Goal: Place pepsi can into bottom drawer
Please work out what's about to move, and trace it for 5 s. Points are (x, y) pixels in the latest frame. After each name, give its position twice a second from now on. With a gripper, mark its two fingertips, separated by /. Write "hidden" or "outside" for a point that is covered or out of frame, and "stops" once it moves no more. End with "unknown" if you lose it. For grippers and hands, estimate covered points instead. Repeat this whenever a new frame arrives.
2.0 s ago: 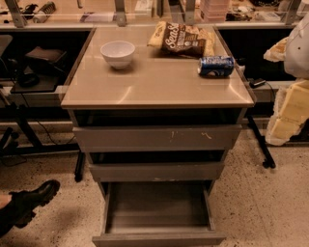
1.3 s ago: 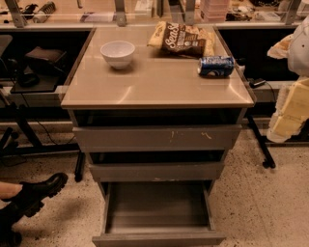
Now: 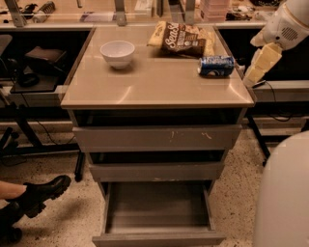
yellow-fingered robot gripper: (247, 84)/(252, 42) (244, 73)/(252, 28) (240, 69)/(251, 24) (230, 61)/(245, 17) (225, 66)/(240, 24) (216, 70)/(232, 34) (213, 72)/(229, 39) (208, 78)/(222, 46) (203, 84)/(214, 53) (203, 81)/(211, 57) (204, 78)/(209, 61)

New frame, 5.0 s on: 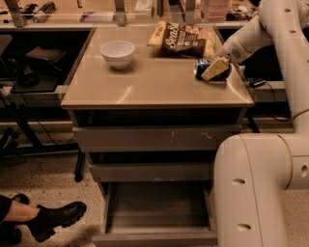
blue Pepsi can: (213, 69) (237, 56) (260, 43) (276, 37) (274, 42) (287, 69) (291, 95) (285, 100) (255, 122) (222, 144) (202, 161)
yellow-fingered robot gripper: (204, 78)/(209, 61) (226, 65)/(232, 49) (248, 53)/(255, 37) (263, 46)/(270, 30) (261, 51)/(268, 33) (280, 85)/(283, 60) (284, 111)/(287, 84) (283, 117)/(286, 87) (252, 137)/(255, 109) (217, 155)/(222, 133) (197, 171)/(202, 151)

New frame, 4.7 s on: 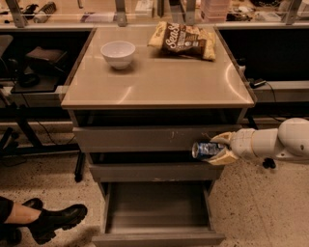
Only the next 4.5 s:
blue Pepsi can: (211, 151) (197, 167) (184, 182) (174, 193) (175, 193) (177, 197) (179, 207) (180, 215) stops
yellow-fingered robot gripper: (206, 161)/(211, 141) (193, 176)/(198, 156) (180, 191)/(185, 172) (171, 201)/(176, 183) (171, 201)/(177, 184) (173, 205)/(178, 190) (175, 214)/(181, 200) (175, 222)/(182, 208) (175, 221)/(181, 206) (175, 220)/(180, 204)

